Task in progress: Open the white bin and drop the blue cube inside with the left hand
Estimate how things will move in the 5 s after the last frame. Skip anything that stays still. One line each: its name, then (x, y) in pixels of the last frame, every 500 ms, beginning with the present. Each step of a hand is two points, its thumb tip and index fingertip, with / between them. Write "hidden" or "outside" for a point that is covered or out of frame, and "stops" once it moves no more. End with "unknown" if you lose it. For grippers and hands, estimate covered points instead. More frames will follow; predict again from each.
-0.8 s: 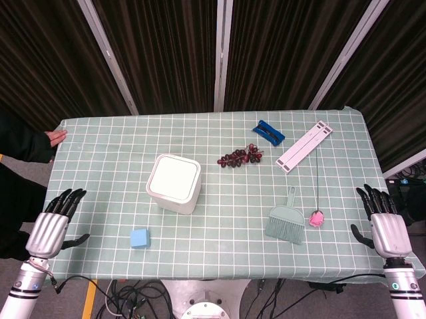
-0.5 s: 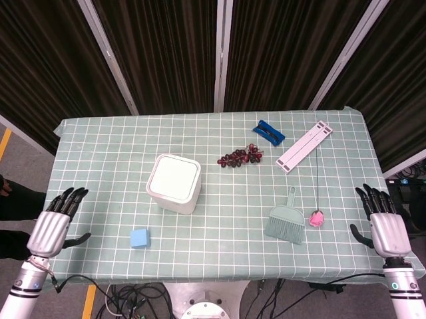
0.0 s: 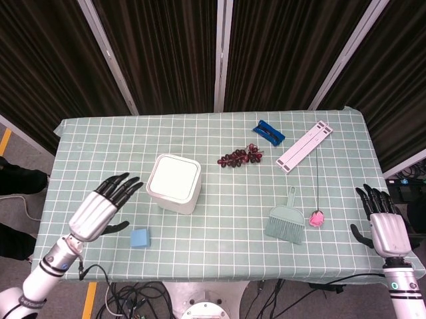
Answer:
blue cube: (140, 239) (140, 239) (140, 239) (140, 239) (140, 239) (140, 239) (138, 241) (120, 218) (148, 191) (176, 179) (183, 185)
left robot hand: (129, 223)/(143, 183) (154, 221)/(178, 187) (154, 225)/(178, 192) (125, 231)/(139, 192) (127, 248)/(141, 210) (138, 255)/(151, 225) (141, 251)/(146, 233) (125, 228)/(126, 208) (151, 203)/(156, 181) (178, 191)/(189, 166) (152, 194)/(163, 152)

